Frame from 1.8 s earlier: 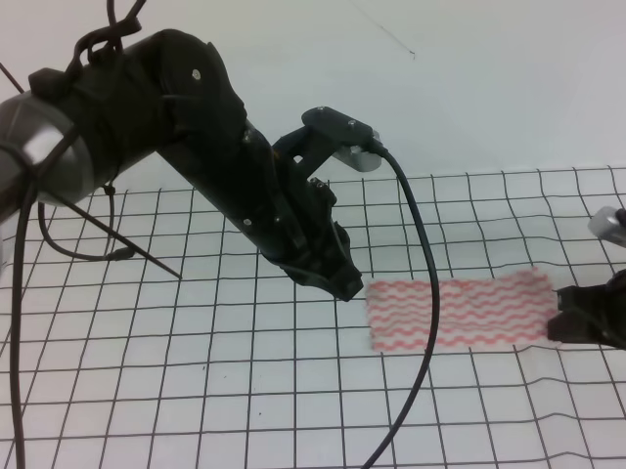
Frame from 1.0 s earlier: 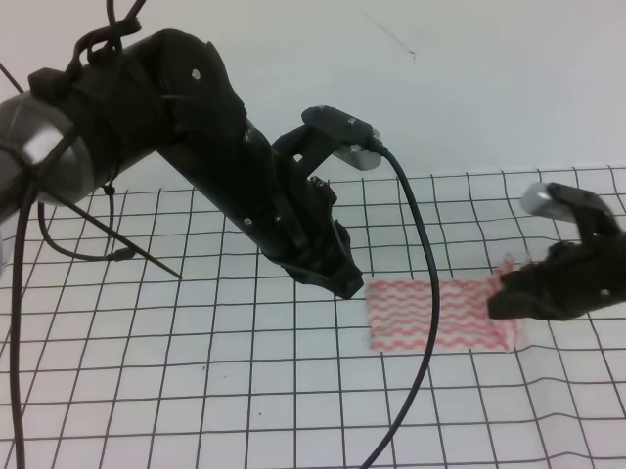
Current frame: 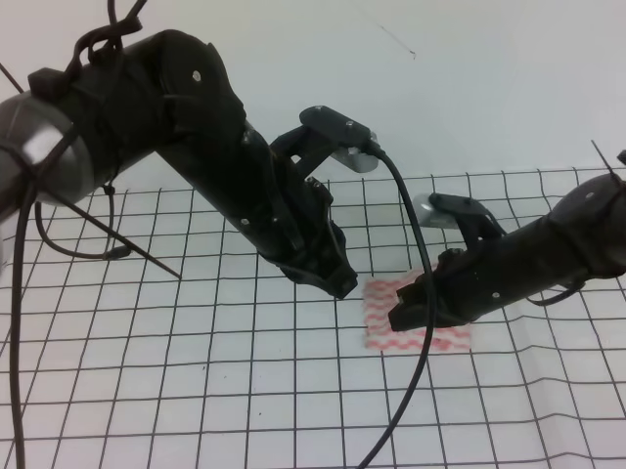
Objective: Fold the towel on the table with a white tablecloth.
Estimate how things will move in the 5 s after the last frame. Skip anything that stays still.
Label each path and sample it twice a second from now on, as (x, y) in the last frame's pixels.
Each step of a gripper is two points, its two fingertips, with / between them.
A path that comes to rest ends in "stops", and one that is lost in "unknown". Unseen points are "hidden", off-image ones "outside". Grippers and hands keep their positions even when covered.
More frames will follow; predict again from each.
robot's left gripper: (354, 289)/(354, 289) (354, 288)/(354, 288) (354, 288)/(354, 288) (353, 285)/(353, 285) (361, 267)/(361, 267) (385, 287)/(385, 287) (399, 296)/(399, 296) (396, 300)/(396, 300) (396, 279)/(396, 279) (400, 305)/(400, 306) (399, 284)/(399, 284)
robot's right gripper: (393, 326)/(394, 326) (377, 337)/(378, 337) (368, 349)/(369, 348) (366, 326)/(385, 322) (413, 289)/(423, 287) (425, 294)/(425, 294) (427, 264)/(427, 264) (433, 290)/(433, 290) (437, 308)/(437, 308) (441, 324)/(441, 323) (440, 302)/(440, 302)

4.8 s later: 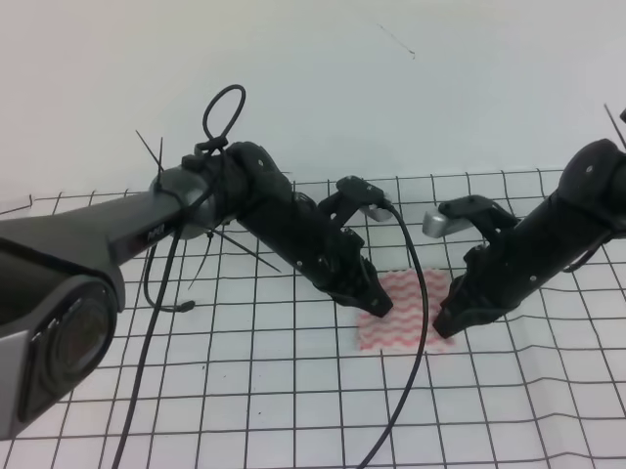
robot's left gripper: (401, 305)/(401, 305) (372, 219)/(372, 219) (249, 151)/(249, 151) (62, 299)/(62, 300) (38, 395)/(38, 396) (66, 432)/(66, 433) (24, 441)/(24, 441) outside outside outside outside
robot's right gripper: (439, 328)/(440, 328) (469, 206)/(469, 206) outside outside outside outside outside outside outside outside outside

